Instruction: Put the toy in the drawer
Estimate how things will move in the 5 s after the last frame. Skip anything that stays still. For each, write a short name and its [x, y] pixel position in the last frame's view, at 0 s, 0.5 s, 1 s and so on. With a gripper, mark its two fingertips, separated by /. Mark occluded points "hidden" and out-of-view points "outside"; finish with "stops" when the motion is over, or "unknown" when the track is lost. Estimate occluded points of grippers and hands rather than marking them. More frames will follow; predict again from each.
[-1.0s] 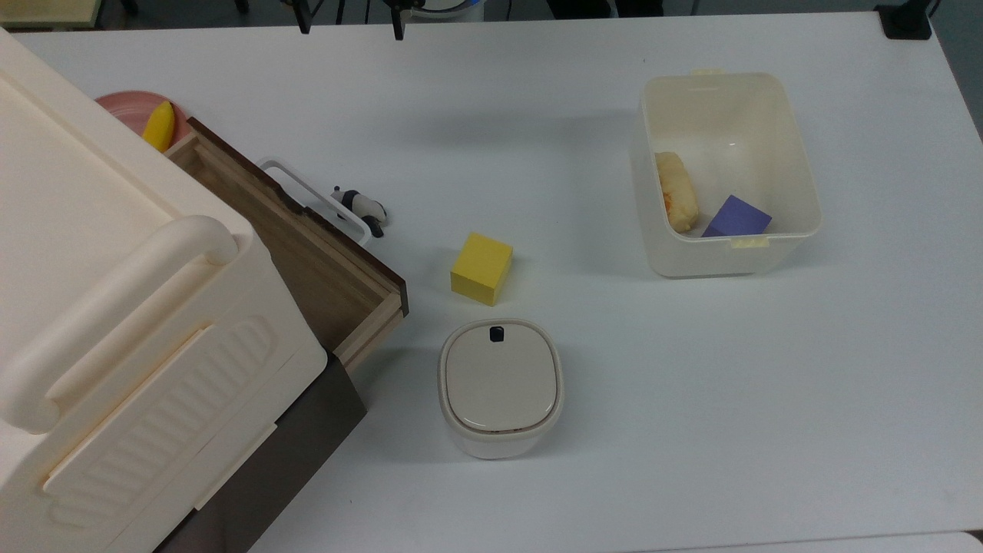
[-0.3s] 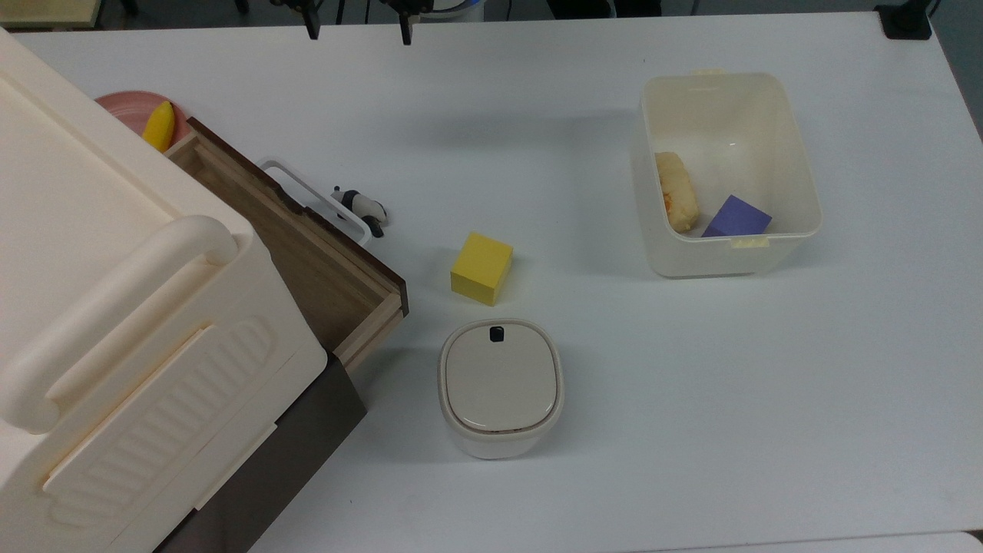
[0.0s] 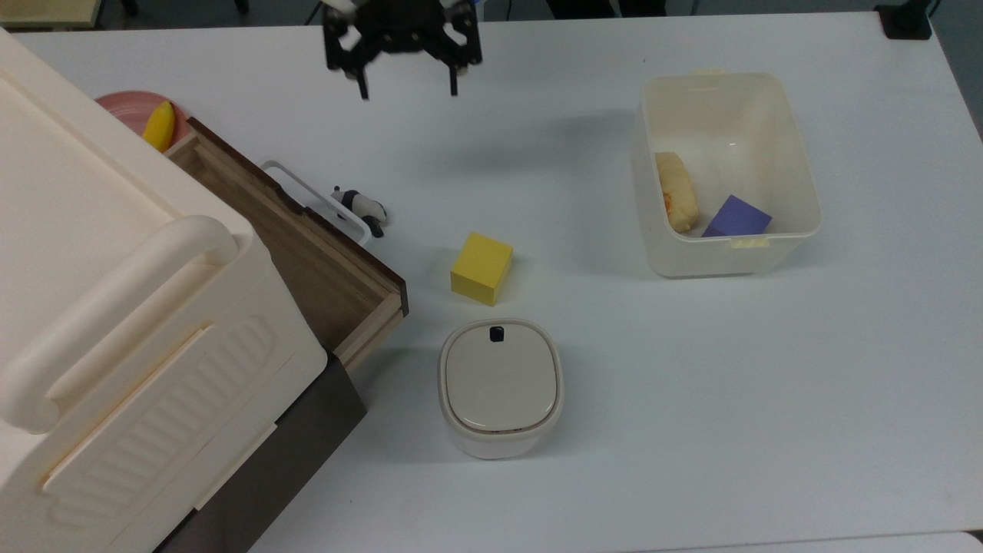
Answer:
black and white panda toy: [363, 212] [363, 212] [363, 212] [363, 212] [363, 212] [363, 212] [362, 212] [364, 212] [389, 218] [391, 198] [338, 169]
gripper: [368, 94]/[448, 90] [372, 153]/[436, 127] [367, 185]/[416, 146] [353, 218]/[399, 179] [348, 216]/[391, 176] [339, 218]/[380, 177] [346, 222]/[376, 190] [353, 218]/[370, 201] [381, 227]/[403, 213] [374, 202]/[404, 193] [322, 167]/[358, 163]

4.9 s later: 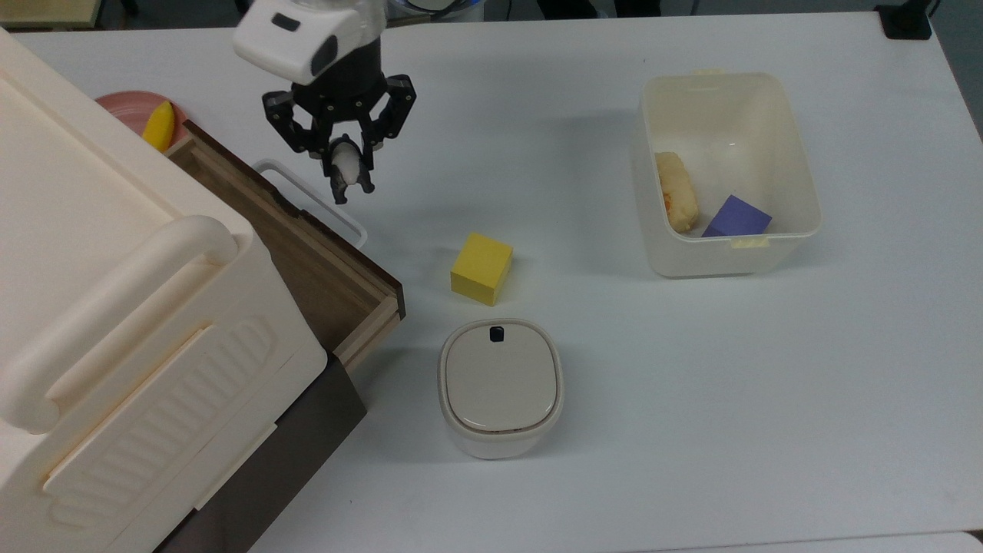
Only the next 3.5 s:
black and white panda toy: [347, 166] [310, 179] [265, 205] [283, 244] [292, 264] stops
gripper: [329, 169]/[364, 164] [292, 182]/[329, 181] [248, 208]/[287, 208] [228, 213]/[305, 214] [249, 141]/[339, 147] [315, 44]/[403, 54] [355, 42]/[442, 46] [360, 43]/[447, 46]

